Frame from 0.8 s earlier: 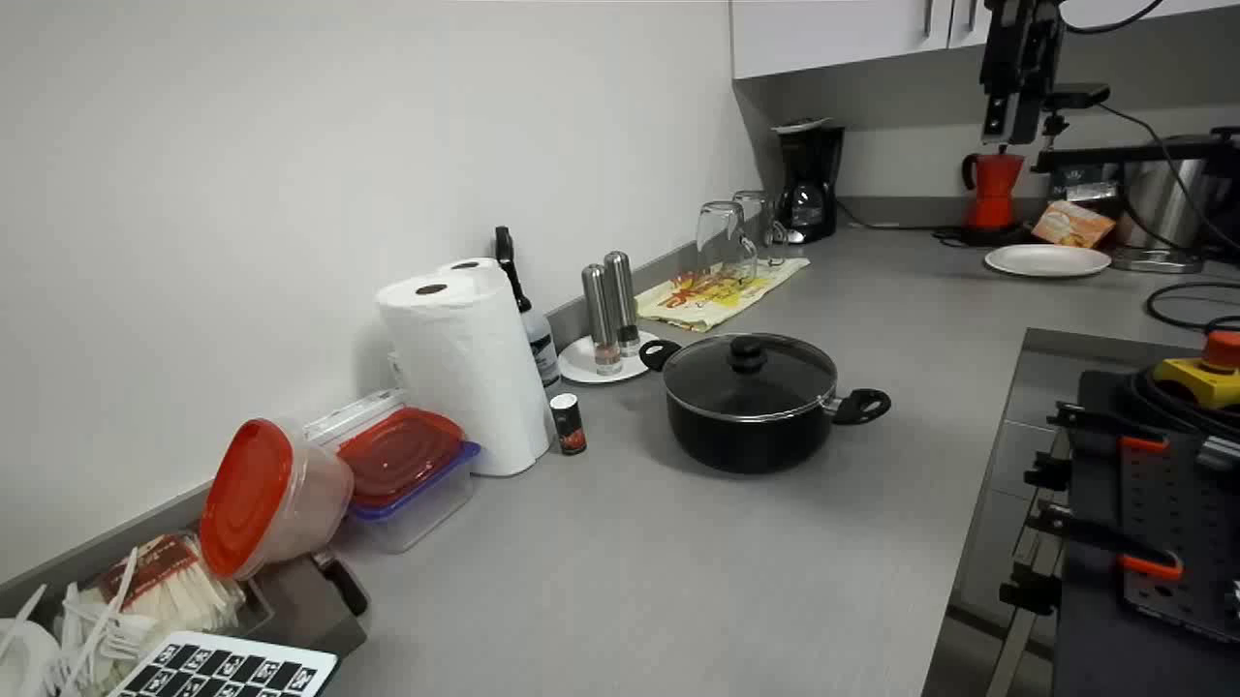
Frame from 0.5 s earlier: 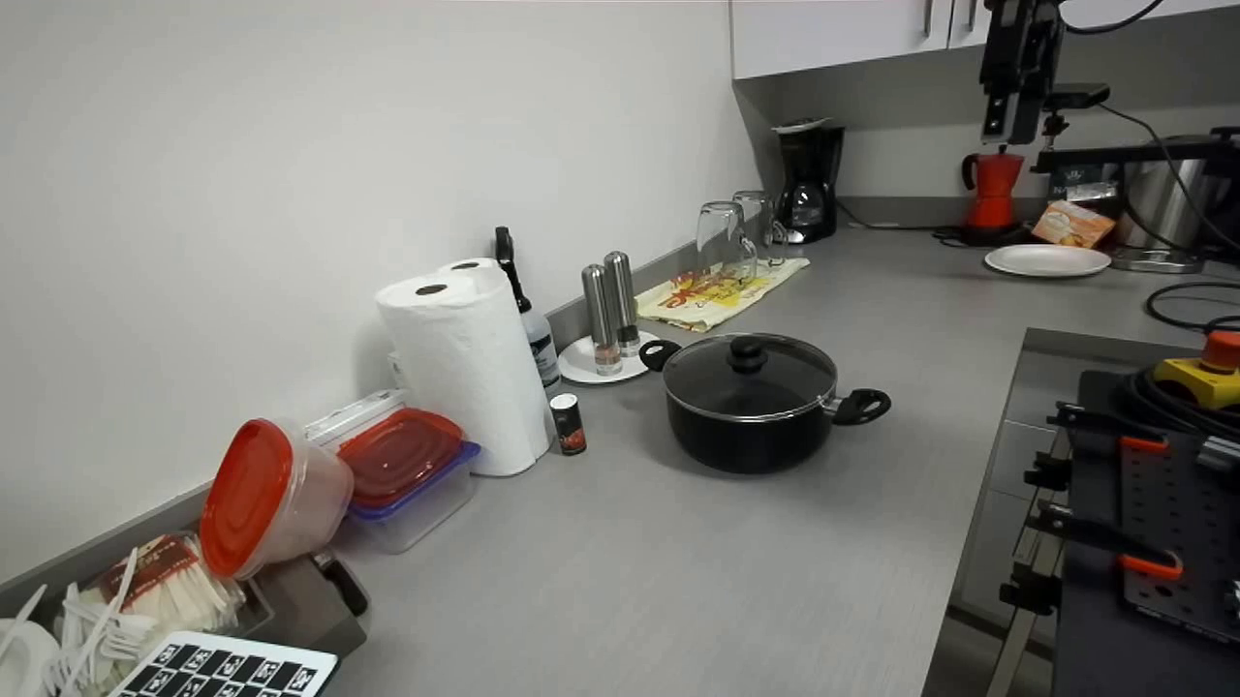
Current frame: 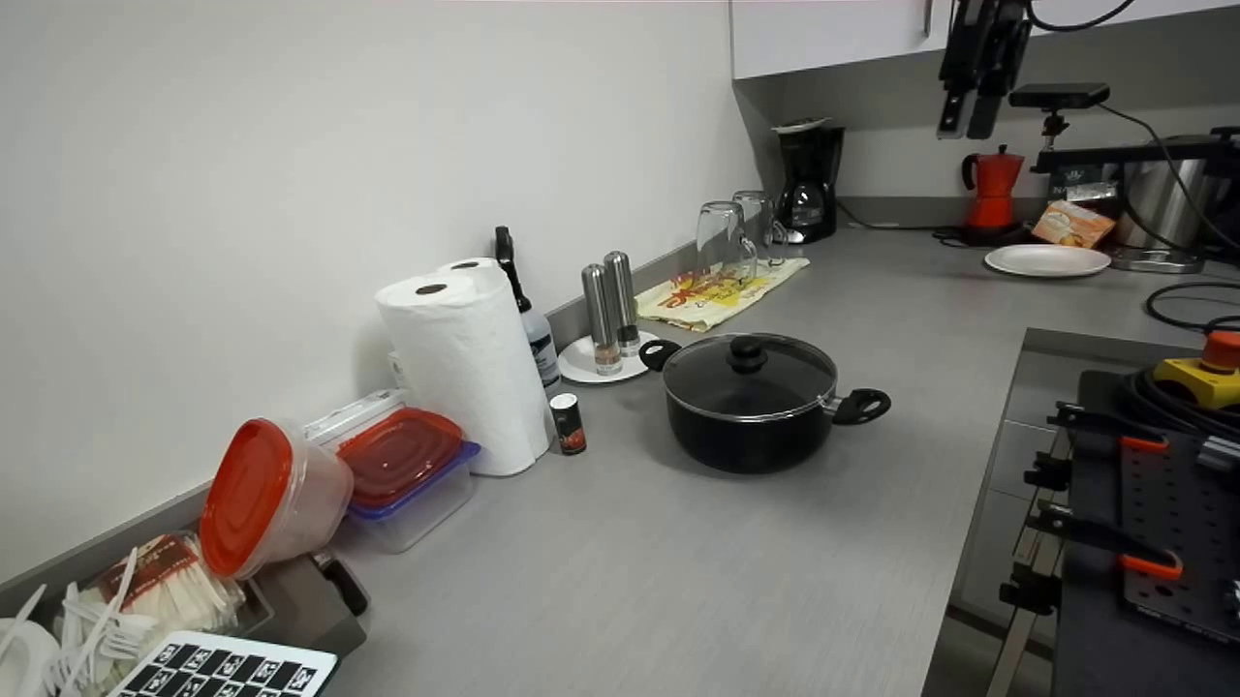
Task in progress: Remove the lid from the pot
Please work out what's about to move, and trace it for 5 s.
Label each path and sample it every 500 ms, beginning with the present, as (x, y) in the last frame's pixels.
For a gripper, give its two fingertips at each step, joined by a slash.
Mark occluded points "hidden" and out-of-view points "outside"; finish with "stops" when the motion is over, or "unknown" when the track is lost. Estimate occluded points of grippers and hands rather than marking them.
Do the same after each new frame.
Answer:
gripper: (976, 138)/(949, 140) (840, 141)/(802, 147) (767, 197)/(725, 215) (759, 238)/(716, 263) (780, 275)/(736, 302) (783, 292)/(739, 320) (762, 292)/(717, 318) (767, 303)/(722, 329) (772, 317)/(728, 344) stops

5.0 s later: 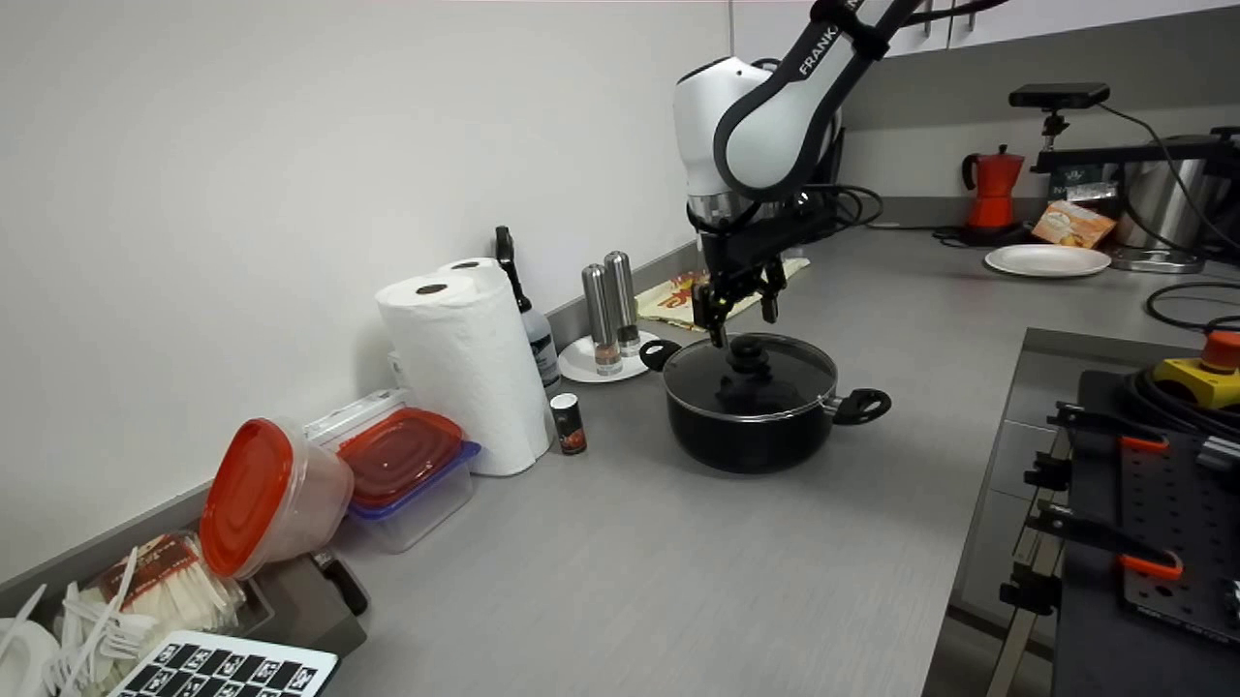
glass lid with black knob: (750, 374) (752, 374) (744, 365) (709, 301) (665, 272) (634, 340) (641, 448) (683, 554) (708, 607) (717, 642) (705, 651)
gripper: (767, 323)/(723, 349) (761, 340)/(734, 356) (756, 340)/(732, 353) (717, 253)/(691, 261) (680, 223)/(653, 232) (640, 281)/(613, 297) (642, 382)/(620, 412) (679, 485)/(661, 523) (707, 544)/(689, 586) (712, 582)/(685, 621) (701, 586)/(666, 618)

